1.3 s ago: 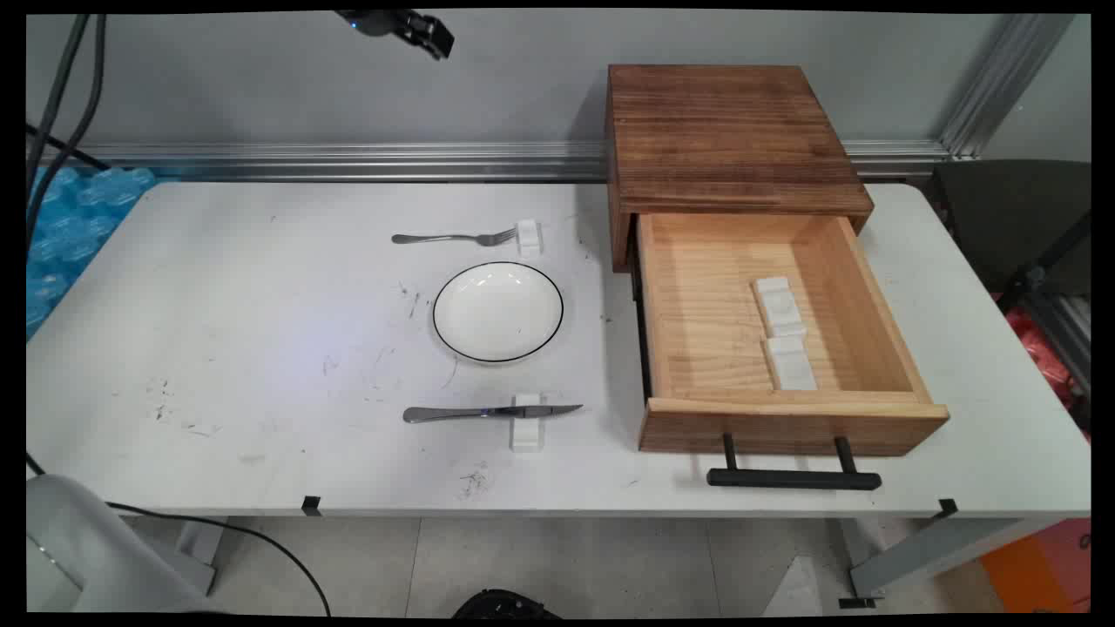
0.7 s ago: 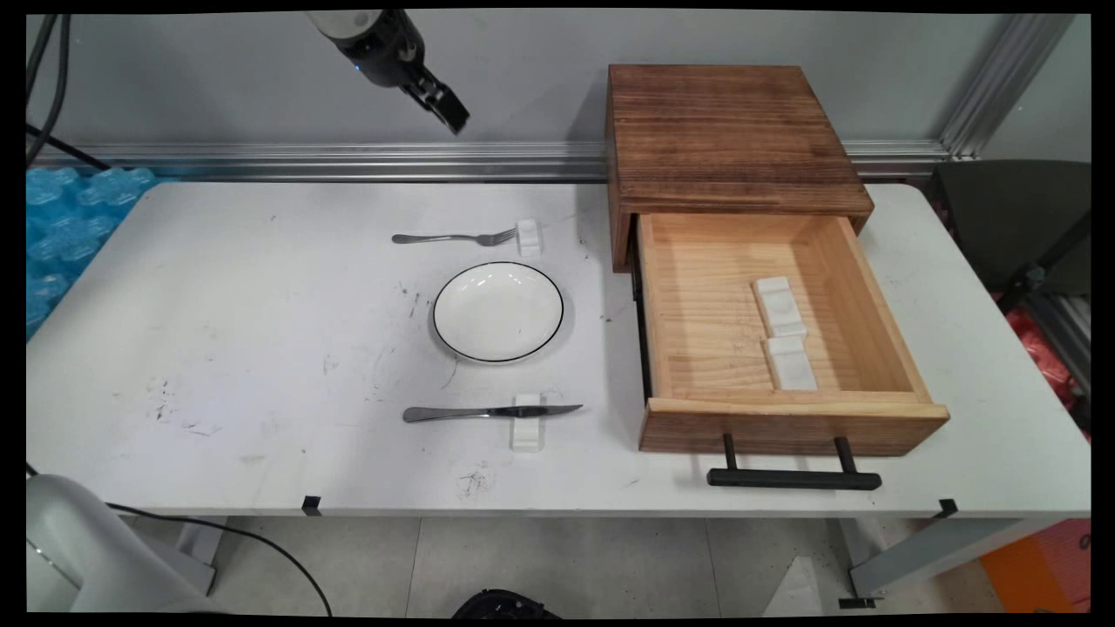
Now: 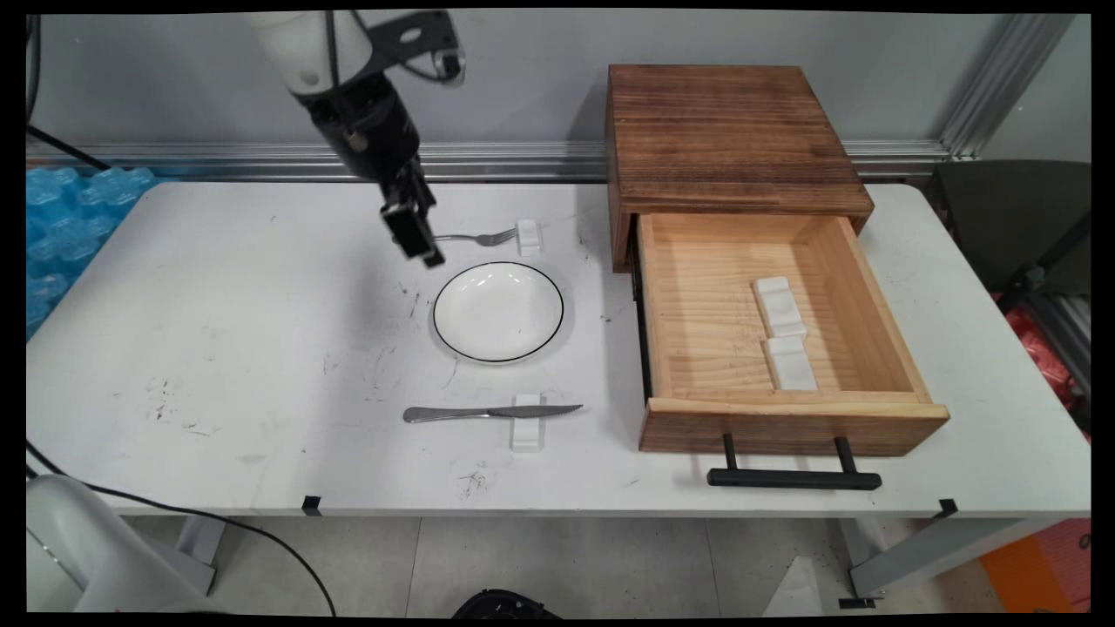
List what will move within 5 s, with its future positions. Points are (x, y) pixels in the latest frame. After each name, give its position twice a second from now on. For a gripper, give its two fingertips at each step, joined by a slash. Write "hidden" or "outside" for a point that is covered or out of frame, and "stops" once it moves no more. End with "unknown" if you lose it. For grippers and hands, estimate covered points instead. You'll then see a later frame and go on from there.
silver table knife: (491, 413) (491, 413) (491, 413) (491, 413) (491, 413) (491, 413) (491, 413) (492, 410) (498, 387) (504, 363) (599, 337)
black robot gripper: (434, 265)/(429, 216) (436, 329)/(440, 273) (438, 393)/(452, 331) (442, 437)/(462, 372) (452, 443)/(469, 379) (462, 448)/(476, 387) (470, 440)/(478, 399) (475, 419)/(476, 408) (479, 395)/(480, 385) (483, 372)/(484, 362) (583, 346)/(582, 335)

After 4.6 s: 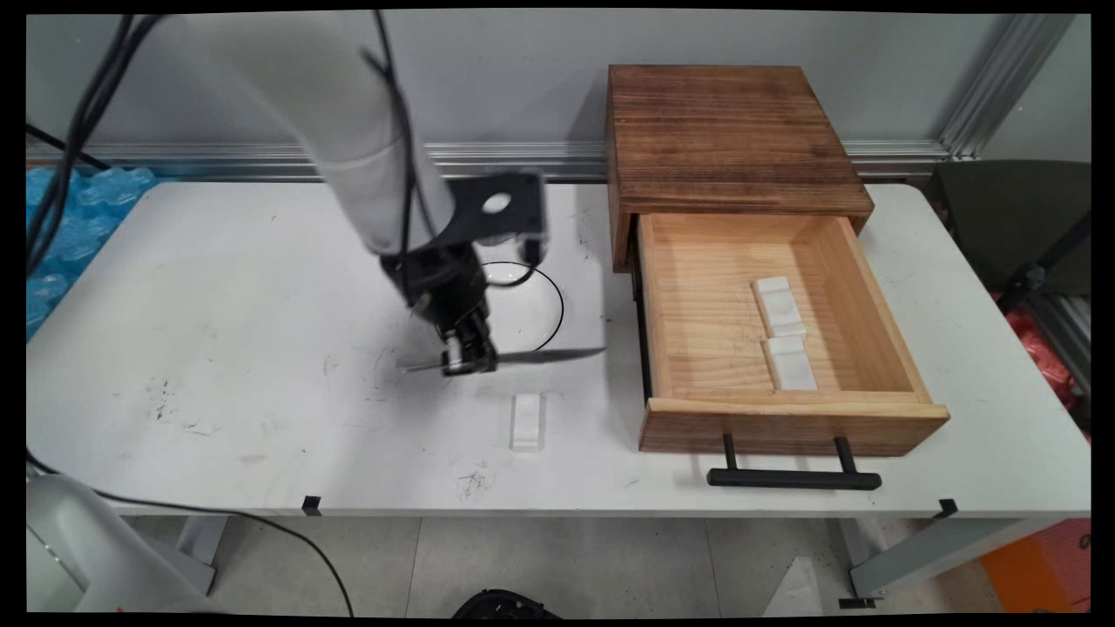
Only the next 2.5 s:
silver table knife: (505, 359) (623, 332) (726, 318) (776, 330) (777, 342) (778, 355)
black robot gripper: (484, 367)/(484, 357) (607, 340)/(606, 330) (717, 327)/(715, 317) (775, 340)/(773, 328) (775, 353)/(773, 341) (775, 365)/(773, 353)

